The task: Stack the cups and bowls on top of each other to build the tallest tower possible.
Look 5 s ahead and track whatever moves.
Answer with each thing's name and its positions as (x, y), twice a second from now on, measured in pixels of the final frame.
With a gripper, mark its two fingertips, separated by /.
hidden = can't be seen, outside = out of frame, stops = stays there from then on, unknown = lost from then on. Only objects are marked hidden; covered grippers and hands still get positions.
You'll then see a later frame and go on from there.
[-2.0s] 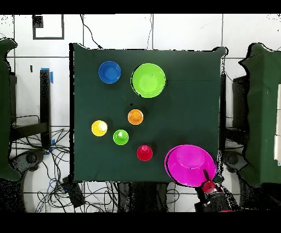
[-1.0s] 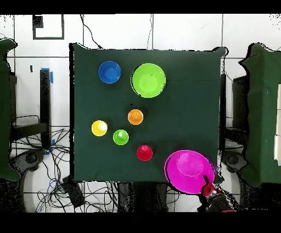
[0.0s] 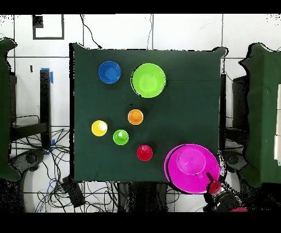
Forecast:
large magenta bowl: (192, 168) (184, 160) (158, 155) (142, 148) (139, 137) (143, 127) (139, 113) (118, 100) (105, 87) (108, 80) (113, 77)
gripper: (210, 173)/(210, 173) (203, 163)/(203, 163) (181, 155)/(181, 155) (160, 147)/(160, 147) (160, 133)/(160, 133) (165, 127)/(165, 127) (163, 116)/(163, 116) (143, 103)/(143, 103) (128, 89)/(128, 89) (129, 82)/(129, 82) (135, 77)/(135, 77)

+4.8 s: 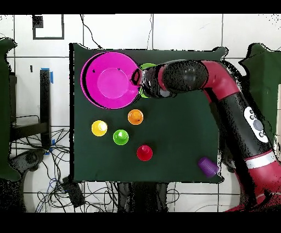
large magenta bowl: (111, 80) (115, 72) (119, 71) (122, 66) (125, 62) (126, 59) (130, 64) (134, 60) (138, 56) (140, 58) (143, 60)
gripper: (133, 80)/(133, 80) (136, 74)/(136, 74) (140, 72)/(140, 72) (143, 70)/(143, 70) (146, 68)/(146, 68) (146, 64)/(146, 64) (149, 63)/(149, 63) (153, 60)/(153, 60) (157, 57)/(157, 57) (157, 55)/(157, 55) (159, 53)/(159, 53)

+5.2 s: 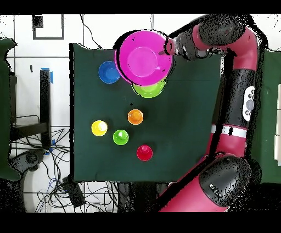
large magenta bowl: (144, 58) (148, 61) (149, 57) (150, 59) (151, 58) (154, 60) (157, 63) (156, 65) (152, 71) (149, 73) (148, 72)
gripper: (161, 52)/(161, 52) (166, 56)/(166, 56) (168, 56)/(168, 56) (168, 56)/(168, 56) (169, 57)/(169, 57) (172, 61)/(172, 61) (177, 65)/(177, 65) (174, 67)/(174, 67) (169, 72)/(169, 72) (167, 74)/(167, 74) (167, 71)/(167, 71)

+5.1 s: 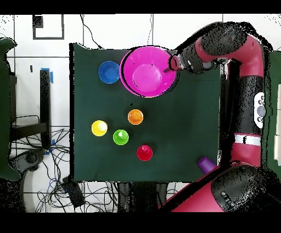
gripper: (167, 70)/(167, 70) (165, 66)/(165, 66) (163, 64)/(163, 64) (163, 64)/(163, 64) (160, 64)/(160, 64) (159, 64)/(159, 64) (159, 58)/(159, 58) (161, 54)/(161, 54) (164, 54)/(164, 54) (167, 57)/(167, 57) (168, 59)/(168, 59)

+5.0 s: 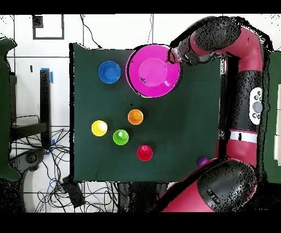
large magenta bowl: (154, 71) (156, 73) (155, 74) (152, 75) (149, 75) (148, 77) stops
gripper: (168, 60)/(168, 60) (171, 63)/(171, 63) (170, 64)/(170, 64) (168, 63)/(168, 63) (165, 64)/(165, 64) (164, 65)/(164, 65) (162, 65)/(162, 65) (162, 66)/(162, 66) (161, 66)/(161, 66) (161, 65)/(161, 65) (161, 64)/(161, 64)

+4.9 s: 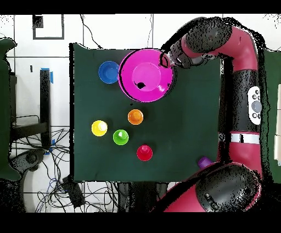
large magenta bowl: (146, 76) (146, 76) (146, 75) (142, 73) (143, 71) (145, 66) (147, 66) (148, 68) (148, 71) stops
gripper: (161, 64)/(161, 64) (161, 63)/(161, 63) (161, 63)/(161, 63) (157, 62)/(157, 62) (157, 59)/(157, 59) (161, 55)/(161, 55) (162, 55)/(162, 55) (162, 57)/(162, 57) (162, 59)/(162, 59) stops

